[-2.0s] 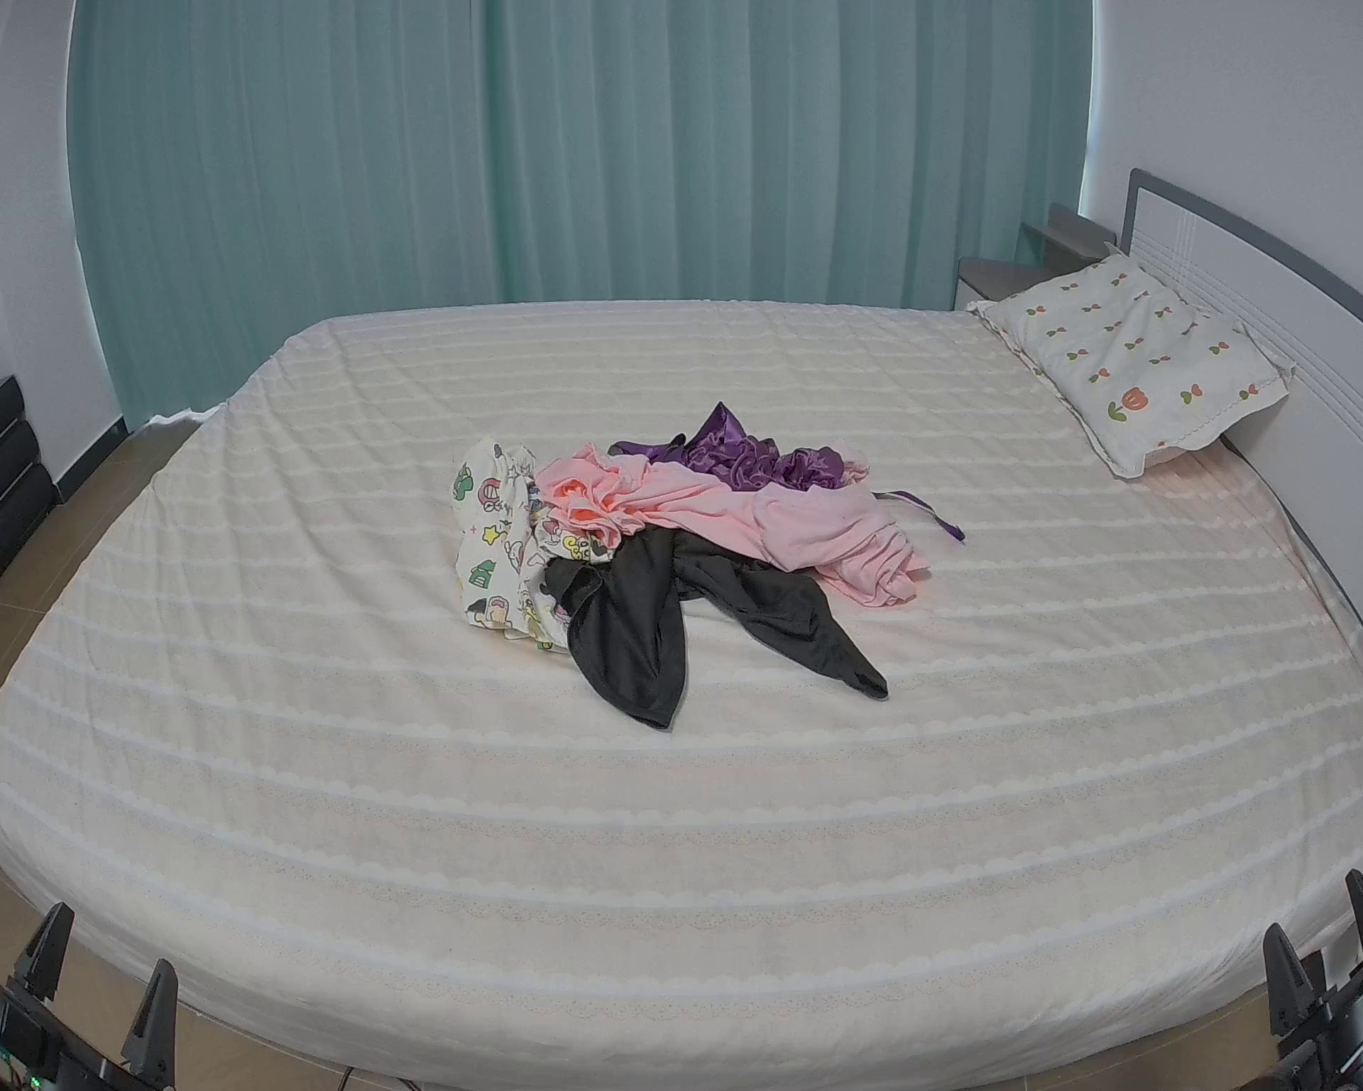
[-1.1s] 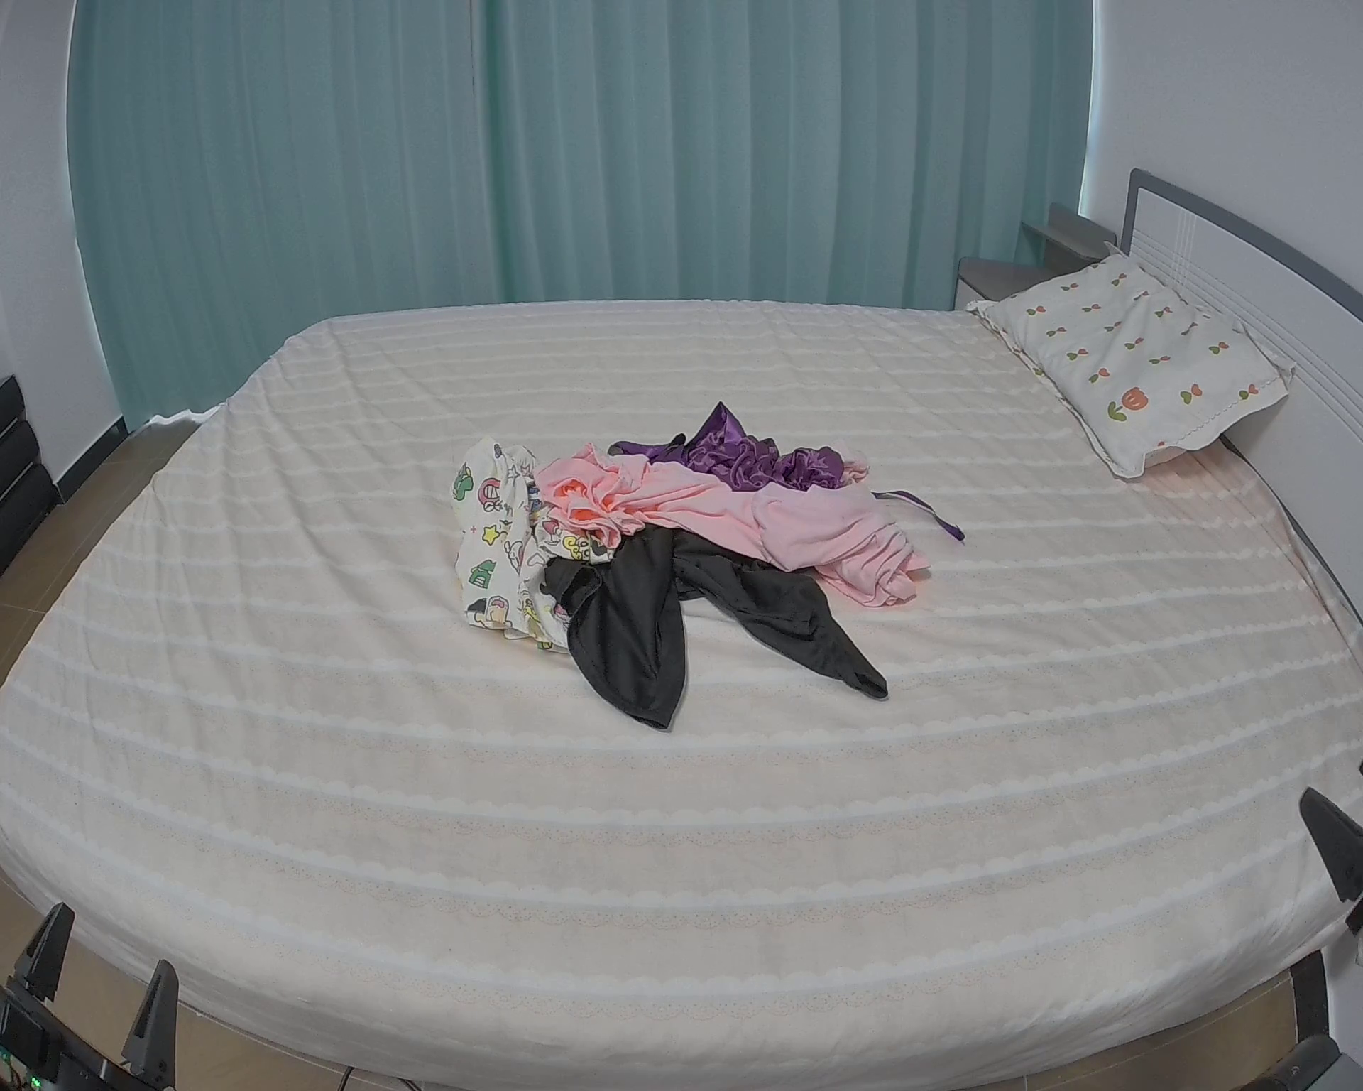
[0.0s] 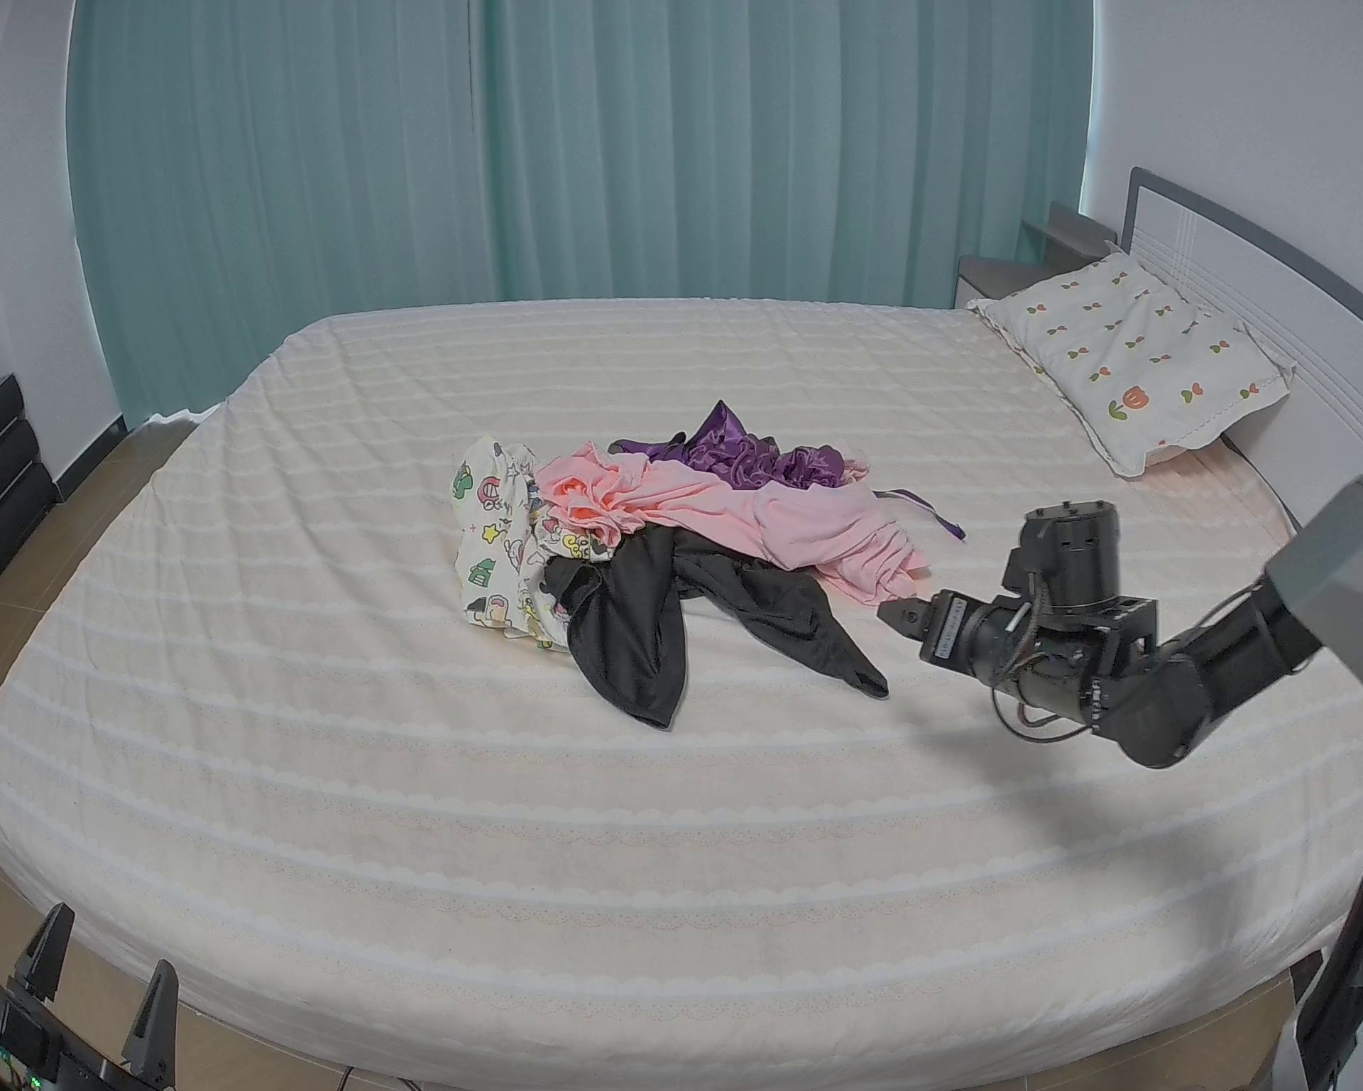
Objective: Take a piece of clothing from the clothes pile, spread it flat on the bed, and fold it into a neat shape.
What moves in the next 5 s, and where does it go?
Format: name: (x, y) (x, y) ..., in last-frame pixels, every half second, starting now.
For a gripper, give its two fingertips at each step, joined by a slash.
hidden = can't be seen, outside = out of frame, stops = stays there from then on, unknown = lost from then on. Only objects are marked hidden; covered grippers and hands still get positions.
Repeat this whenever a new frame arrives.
black shirt: (692, 599) (692, 599) (692, 599) (694, 599) (721, 614) (736, 625) stops
robot's left gripper: (69, 908)/(166, 964) (69, 909)/(166, 964) (69, 909)/(166, 963) (68, 908)/(166, 964) (68, 906)/(168, 966) (63, 814)/(157, 898) (251, 796)/(347, 865) (442, 746)/(550, 744) (577, 708)/(677, 695) (603, 700)/(695, 687) (624, 679)/(629, 678)
robot's right gripper: (887, 608)/(975, 639) (822, 627)/(908, 655) (814, 641)/(886, 666) (859, 680)/(865, 682) (908, 740)/(914, 743) (946, 762)/(951, 765) (960, 769)/(965, 772) (962, 770)/(967, 774) (960, 775)/(964, 779) (957, 782)/(962, 786) (958, 788)/(963, 791)

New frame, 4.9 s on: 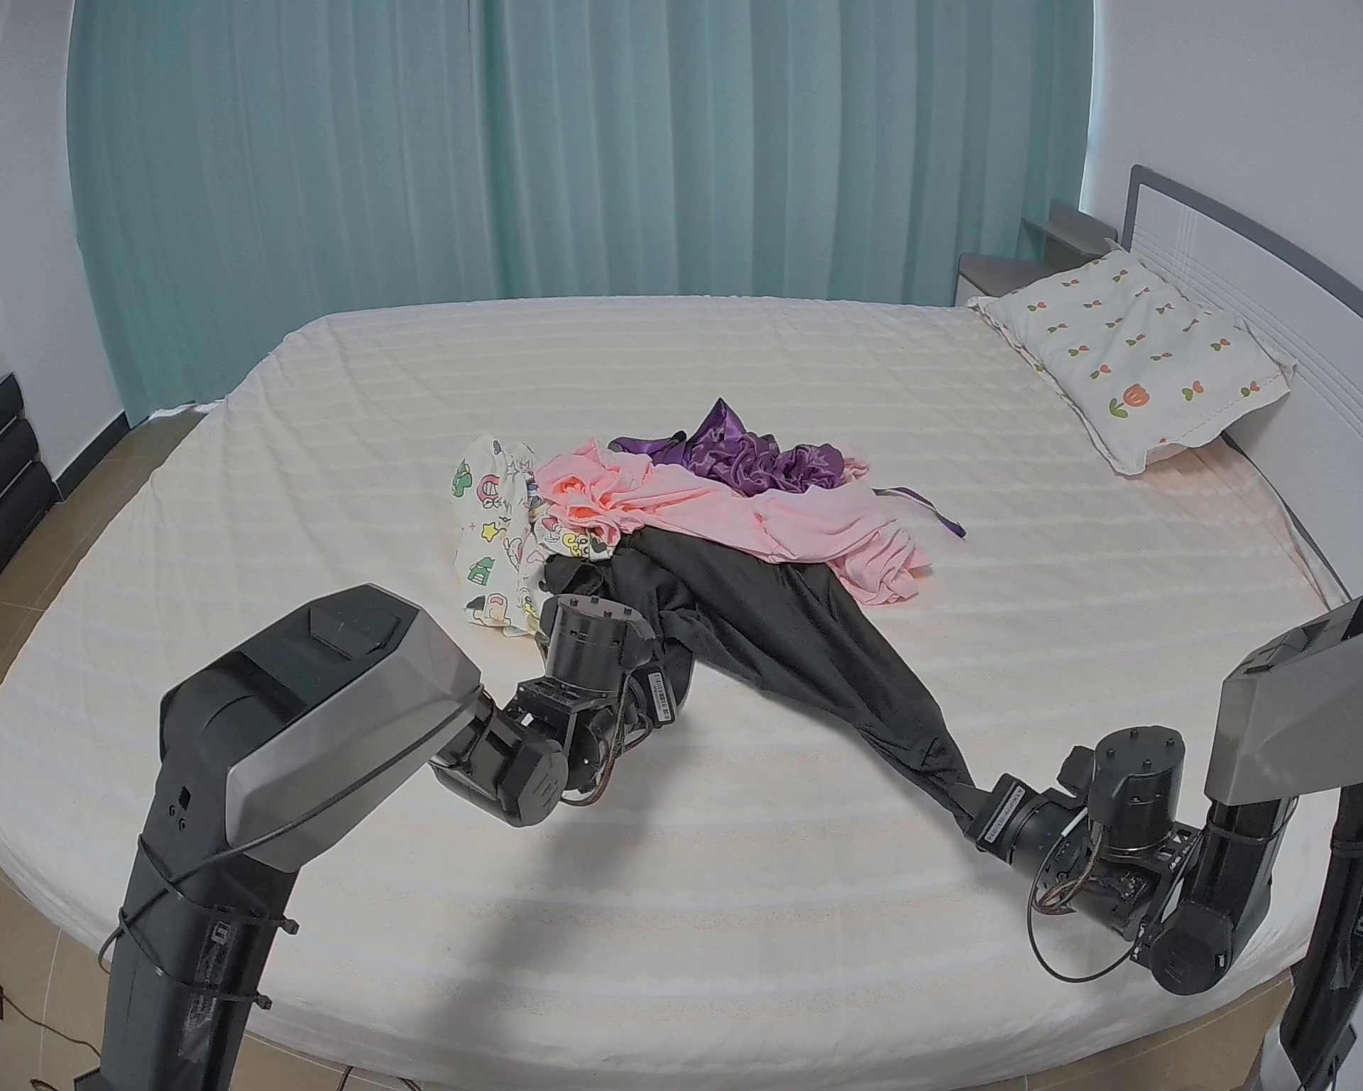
black shirt: (741, 626) (737, 633) (705, 641) (686, 641) (668, 641) (658, 648) (692, 715) (699, 736) (694, 733) (699, 737) (705, 743)
robot's left gripper: (630, 679)/(635, 678) (596, 652)/(602, 650) (480, 560)/(487, 556) (382, 503)/(388, 498) (369, 472)/(375, 468) (337, 456)/(343, 452) (410, 627)/(416, 624) (460, 726)/(466, 724) (458, 751)/(465, 749) (454, 722)/(461, 719) (448, 713)/(454, 710)
robot's right gripper: (958, 788)/(963, 791) (972, 753)/(977, 757) (1012, 682)/(1017, 685) (1022, 622)/(1027, 624) (1049, 588)/(1054, 591) (1038, 541)/(1043, 544) (1002, 683)/(1006, 687) (1003, 744)/(1007, 748) (1018, 759)/(1023, 762) (1049, 738)/(1052, 742) (1093, 704)/(1096, 707)

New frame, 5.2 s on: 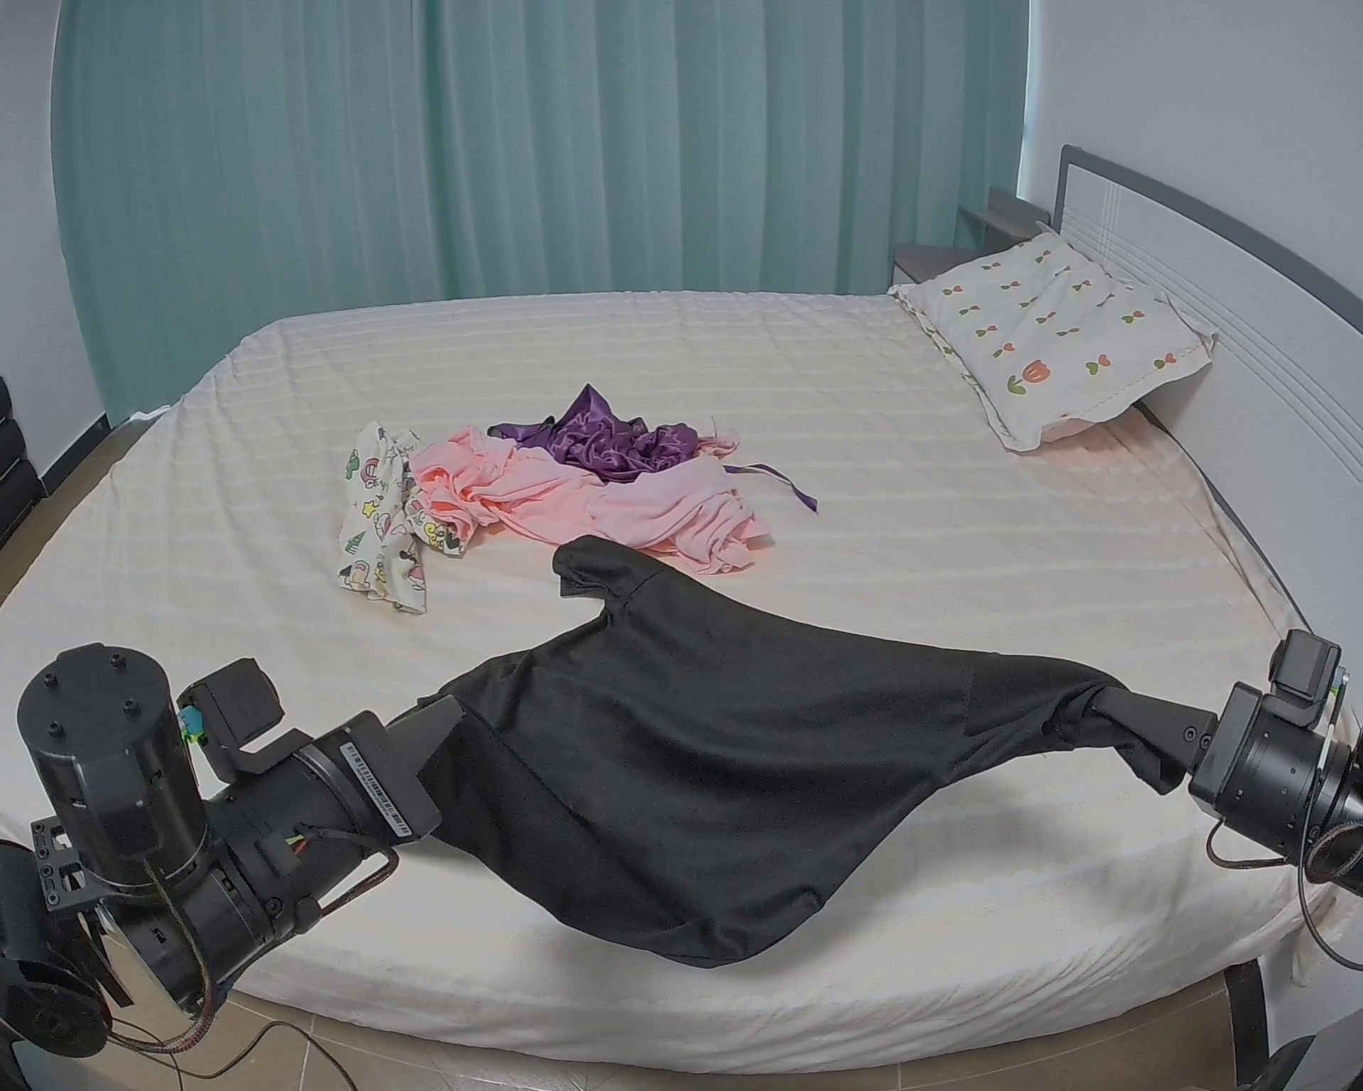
black shirt: (707, 744) (718, 756) (718, 765) (730, 764) (743, 763) (754, 728) (765, 693) (741, 755) (737, 809) (728, 816) (735, 823)
robot's left gripper: (447, 712)/(454, 709) (447, 711)/(453, 708) (446, 714)/(452, 711) (444, 718)/(450, 716) (287, 511)/(292, 505) (264, 428)/(268, 422) (379, 482)/(384, 477) (459, 545)/(464, 540) (449, 620)/(519, 553) (414, 626)/(489, 557) (390, 684)/(471, 613)
robot's right gripper: (1103, 694)/(1106, 697) (1115, 681)/(1118, 684) (1115, 685)/(1118, 688) (1114, 709)/(1115, 712) (1327, 504)/(1319, 507) (1326, 100)/(1322, 109) (1052, 206)/(1055, 214) (967, 375)/(972, 380) (926, 471)/(981, 518) (987, 505)/(1045, 564) (1024, 605)/(1077, 673)

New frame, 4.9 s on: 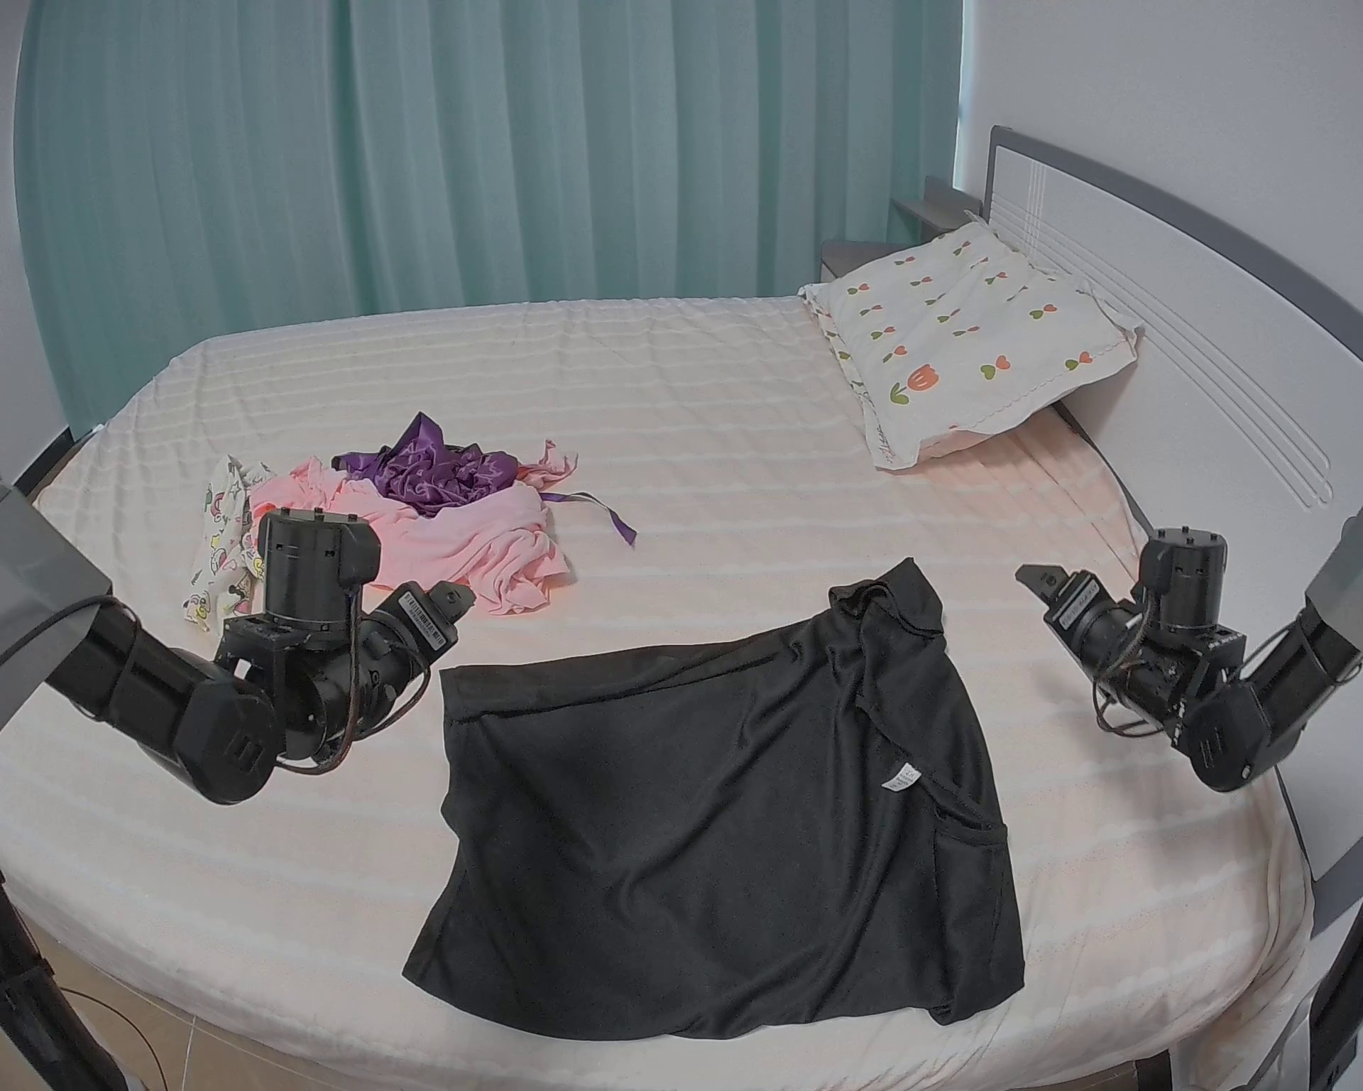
black shirt: (728, 823) (762, 827) (782, 832) (786, 833) (790, 827) (805, 816) (802, 798) (800, 781) (795, 759) stops
robot's left gripper: (390, 670)/(470, 600) (392, 753)/(467, 677) (410, 812)/(475, 730) (427, 836)/(491, 756) (423, 853)/(487, 775) (423, 857)/(488, 778) (437, 880)/(507, 807) (460, 941)/(543, 880) (487, 946)/(569, 886) (501, 926)/(563, 872) (503, 896)/(508, 893)
robot's right gripper: (1024, 572)/(1078, 641) (1011, 690)/(1064, 752) (945, 709)/(1004, 766) (883, 719)/(949, 772) (986, 621)/(1039, 683) (1088, 602)/(1131, 668) (1091, 628)/(1138, 690) (1092, 732)/(1145, 788) (1083, 770)/(1137, 823) (1107, 731)/(1156, 788) (1026, 810)/(1087, 852)

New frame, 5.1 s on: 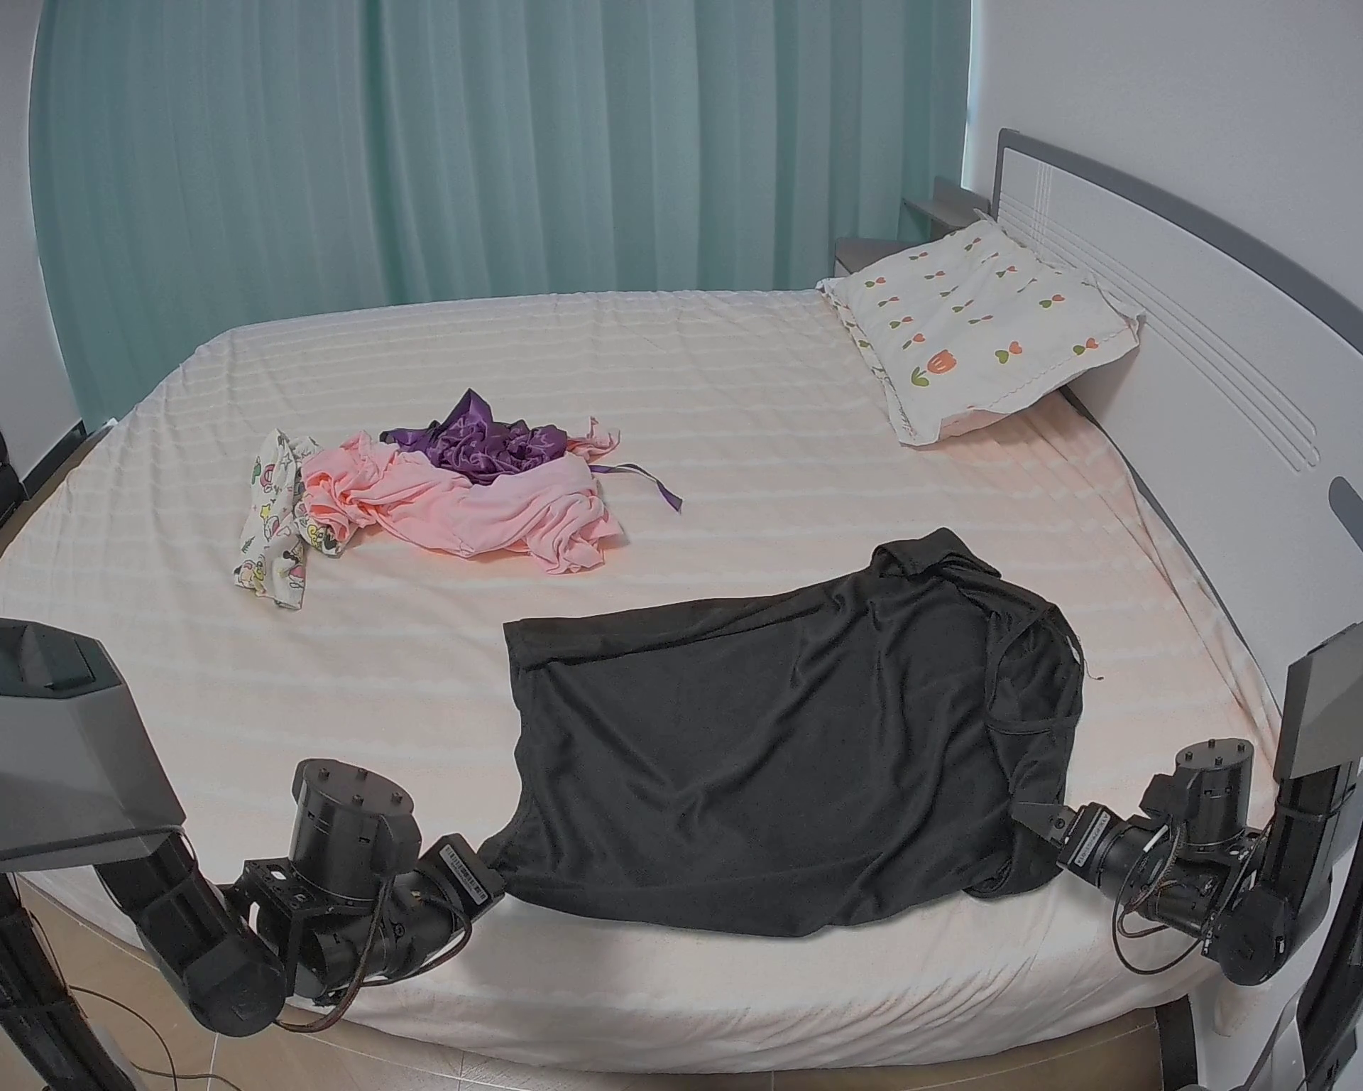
black shirt: (794, 748) (802, 732) (814, 727) (820, 753) (824, 793) (822, 801) (822, 801) (823, 801) (824, 801) (825, 800) (833, 794)
robot's left gripper: (495, 884)/(500, 881) (476, 846)/(480, 842) (452, 818)/(455, 814) (457, 899)/(462, 896) (460, 944)/(466, 942) (425, 967)/(527, 935) (429, 911)/(522, 864) (432, 906)/(518, 848) (434, 912)/(521, 855) stops
robot's right gripper: (1020, 810)/(1081, 851) (1032, 845)/(1040, 851) (1093, 819)/(1097, 821) (1132, 849)/(1136, 850) (1147, 894)/(1151, 894) (1103, 897)/(1174, 900) (1083, 808)/(1148, 835) (1047, 705)/(1103, 754) (1062, 683)/(1100, 731) (1108, 692)/(1111, 696) (1151, 667)/(1153, 670)

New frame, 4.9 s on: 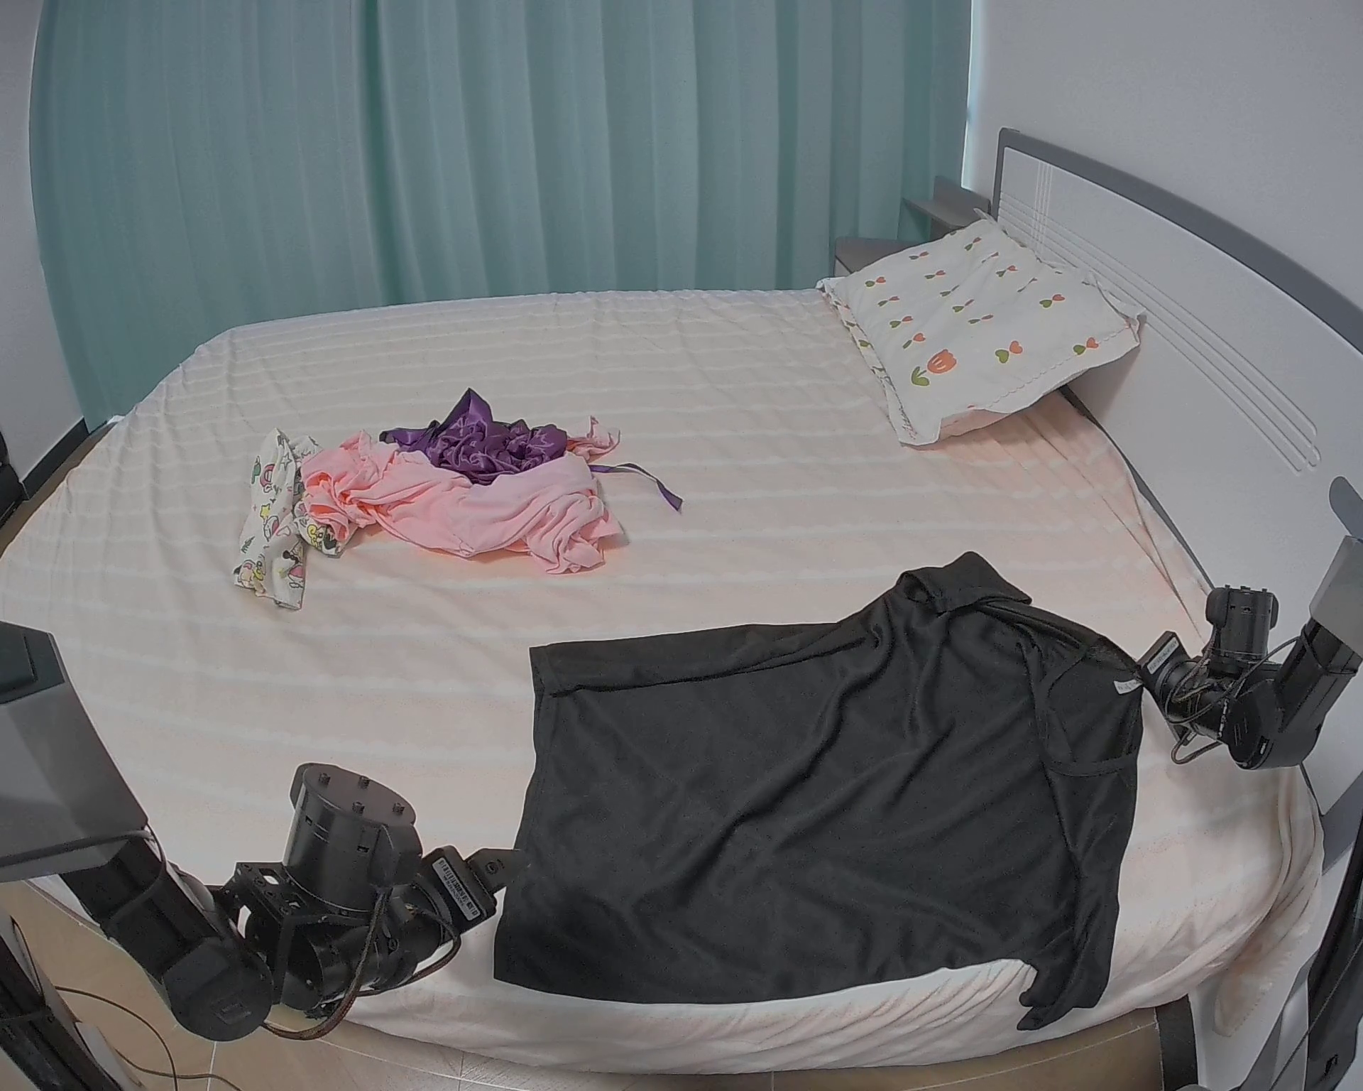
black shirt: (831, 795) (841, 788) (838, 791) (824, 793) (804, 807) (802, 832) (801, 852) stops
robot's left gripper: (436, 917)/(523, 862) (439, 907)/(524, 850) (442, 887)/(522, 825) (447, 885)/(523, 817) (448, 884)/(523, 816) (452, 859)/(528, 789) (488, 745)/(563, 673) (533, 749)/(607, 684) (545, 689)/(610, 623) (483, 648)/(537, 579) (491, 677)/(559, 622)
robot's right gripper: (1143, 673)/(1145, 677) (1164, 659)/(1167, 663) (1141, 623)/(1183, 686) (1108, 621)/(1155, 683) (1075, 634)/(1127, 694) (1061, 641)/(1114, 701) (1058, 642)/(1112, 701) (1060, 640)/(1113, 699) (1059, 642)/(1113, 701) (1058, 649)/(1112, 708) (1052, 652)/(1107, 710)

